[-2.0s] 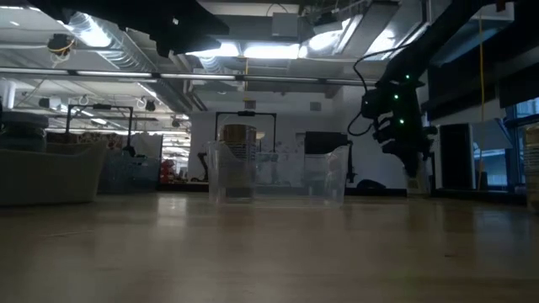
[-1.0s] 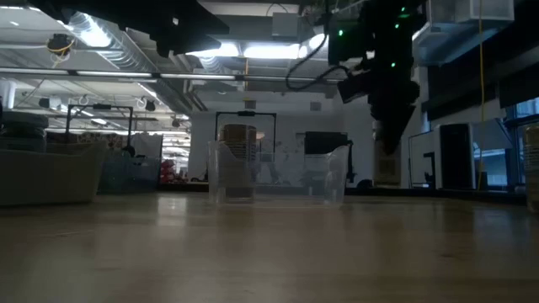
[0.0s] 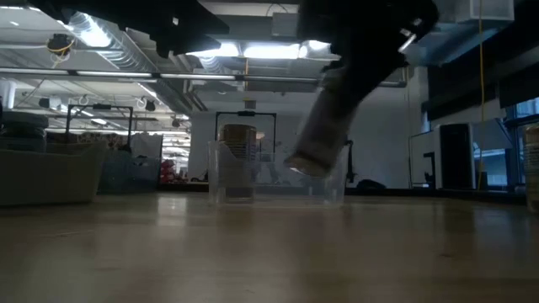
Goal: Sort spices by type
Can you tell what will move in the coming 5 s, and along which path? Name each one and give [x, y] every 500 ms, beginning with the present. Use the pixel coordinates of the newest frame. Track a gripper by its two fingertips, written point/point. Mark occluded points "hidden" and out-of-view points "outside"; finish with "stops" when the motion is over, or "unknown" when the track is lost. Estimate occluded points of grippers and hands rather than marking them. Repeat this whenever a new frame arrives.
glass spice jar with white lid and barcode label: [326, 125] [295, 140] [291, 160] [291, 160] [291, 160] [291, 160] [291, 160] [291, 160] [290, 160] [286, 158] [270, 147]
robot's left gripper: [222, 45]/[230, 31] [221, 47]/[229, 34] [221, 48]/[229, 35] [221, 48]/[229, 35] [233, 43]/[236, 26] [294, 49]/[300, 32] [315, 66]/[323, 51] [308, 102]/[318, 94] [300, 119]/[308, 114] [302, 132]/[310, 129] [306, 143]/[311, 142]
robot's right gripper: [333, 125]/[321, 134] [301, 147]/[293, 150] [303, 157]/[292, 159] [337, 110]/[318, 121] [382, 77]/[366, 88] [388, 90]/[374, 98] [388, 94]/[374, 101] [388, 95]/[374, 102] [388, 95]/[374, 101] [388, 95]/[374, 101] [388, 101]/[375, 106]

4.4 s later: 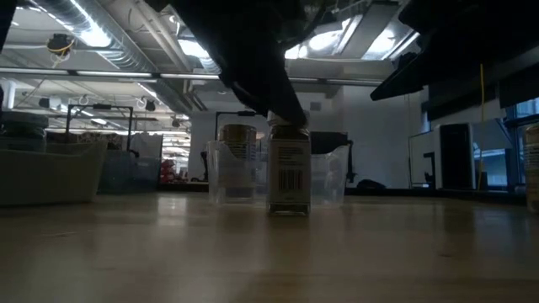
glass spice jar with white lid and barcode label: [289, 160] [273, 149] [257, 139] [242, 128] [158, 82] [74, 37] [53, 90] [50, 144] [53, 149] [57, 154] [58, 155]
robot's left gripper: [298, 130]/[307, 128] [305, 144]/[311, 143] [302, 139]/[305, 138] [265, 104]/[264, 105] [169, 47]/[166, 44] [101, 34]/[105, 30] [76, 76]/[83, 75] [70, 112]/[79, 114] [80, 134]/[92, 136] [78, 137]/[91, 140] [78, 130]/[90, 131]

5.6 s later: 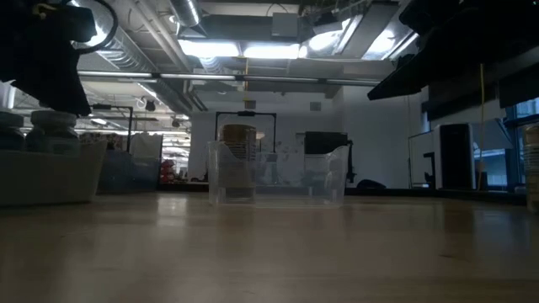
robot's left gripper: [81, 117]/[92, 115] [99, 96]/[107, 91] [123, 85]/[131, 81] [163, 77]/[169, 63] [200, 22]/outside [156, 9]/outside outside outside outside stops
robot's right gripper: [383, 93]/[371, 101] [383, 93]/[371, 100] [383, 93]/[371, 100] [383, 93]/[371, 100] [383, 93]/[371, 100] [380, 86]/[367, 92] [363, 46]/[351, 47] [360, 38]/[349, 37] [347, 30]/[340, 31] stops

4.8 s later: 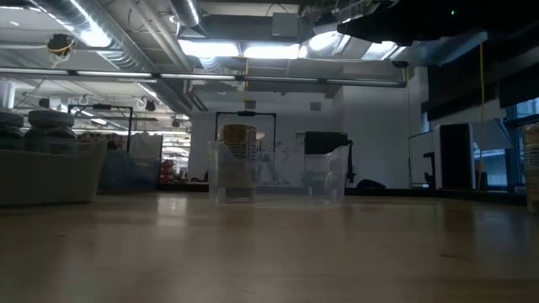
robot's left gripper: outside outside outside outside outside outside outside outside outside [69, 41]/[75, 33] [132, 47]/[144, 47]
robot's right gripper: [348, 29]/[339, 31] [348, 29]/[339, 31] [348, 29]/[339, 31] [348, 31]/[339, 33] [348, 31]/[339, 33] [348, 31]/[339, 34] [348, 31]/[339, 34] [348, 31]/[339, 34] [349, 35]/[340, 38] [353, 48]/[342, 53] [361, 69]/[349, 77]

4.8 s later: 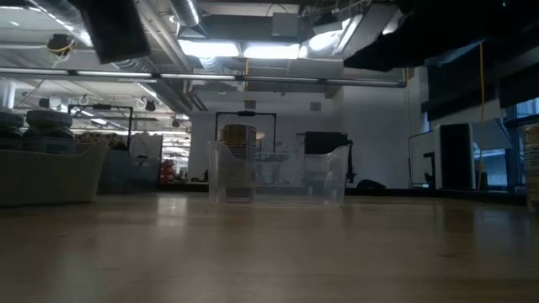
dark red spice jar: [113, 20] [130, 53] [142, 85] [137, 113] [132, 142] [127, 157] [124, 163] [121, 166] stops
robot's left gripper: [120, 39]/[131, 35] [136, 63]/[148, 68] [143, 97]/[155, 102] [139, 125]/[152, 129] [128, 139]/[142, 144] [118, 157]/[132, 164] [115, 162]/[130, 170] [114, 160]/[130, 170] [119, 141]/[134, 150] [154, 111]/[168, 117] [190, 104]/[201, 105]
robot's right gripper: [357, 61]/[346, 68] [362, 71]/[350, 81] [362, 73]/[351, 82] [362, 73]/[351, 82] [362, 73]/[351, 82] [362, 73]/[351, 82] [364, 76]/[352, 85] stops

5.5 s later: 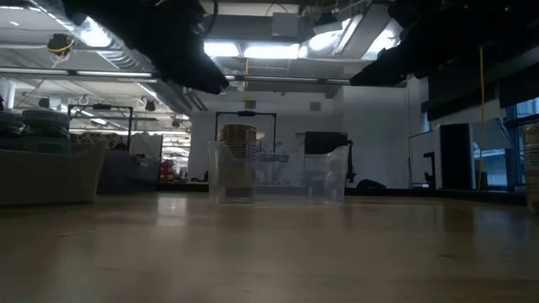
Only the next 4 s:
robot's left gripper: [222, 91]/[229, 85] [235, 74]/[240, 66] stops
robot's right gripper: [364, 78]/[353, 86] [387, 72]/[377, 86] [429, 51]/[415, 67] [462, 26]/[448, 46] [454, 28]/[443, 47] [506, 68]/[487, 78] outside/[533, 108] outside/[527, 115] outside

